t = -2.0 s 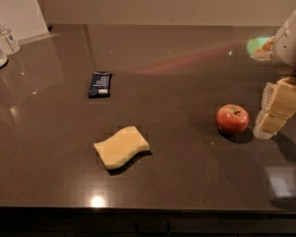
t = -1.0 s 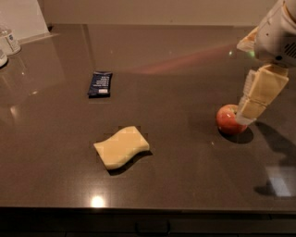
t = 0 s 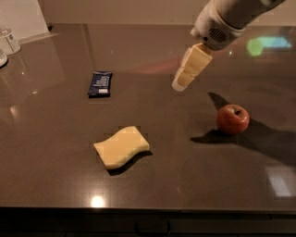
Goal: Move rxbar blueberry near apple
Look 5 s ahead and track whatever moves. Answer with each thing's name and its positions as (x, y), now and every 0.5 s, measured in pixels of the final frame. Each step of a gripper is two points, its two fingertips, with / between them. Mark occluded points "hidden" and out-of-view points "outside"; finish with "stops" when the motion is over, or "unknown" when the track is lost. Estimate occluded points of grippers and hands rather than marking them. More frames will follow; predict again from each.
robot gripper with beige fingers: (177, 88)/(192, 34) (158, 87)/(175, 39) (138, 87)/(158, 44) (123, 86)/(145, 48) (118, 88)/(138, 51) (112, 88)/(132, 53) (107, 87)/(124, 54) (102, 92)/(117, 59) (98, 96)/(112, 63) (93, 95)/(102, 69) (92, 92)/(98, 76)

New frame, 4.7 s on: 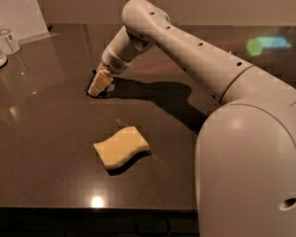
dark blue rxbar snack bar: (99, 83) (98, 83) (102, 79) (110, 75) (122, 72) (142, 72) (161, 72) (180, 74) (194, 76) (203, 80) (208, 82)
robot gripper with beige fingers: (92, 94)/(99, 72) (92, 91)/(97, 78) (97, 83)/(100, 76) (107, 74)/(109, 70) (121, 67)/(123, 63) (141, 64)/(142, 61) (161, 64)/(162, 61) (181, 65)/(182, 61) (195, 66)/(196, 63) (205, 72)/(206, 69) (208, 77)/(209, 73)

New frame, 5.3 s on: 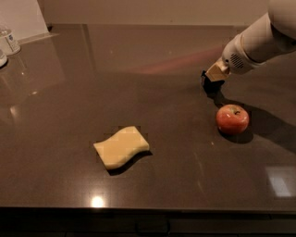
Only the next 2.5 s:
dark blue rxbar snack bar: (212, 82) (211, 84) (209, 86) (209, 88) (205, 96) (202, 103)
robot gripper with beige fingers: (210, 79)/(210, 75) (207, 79)/(208, 75) (206, 81)/(207, 77) (207, 83)/(207, 79) (203, 90)/(214, 72) (198, 96)/(219, 64)

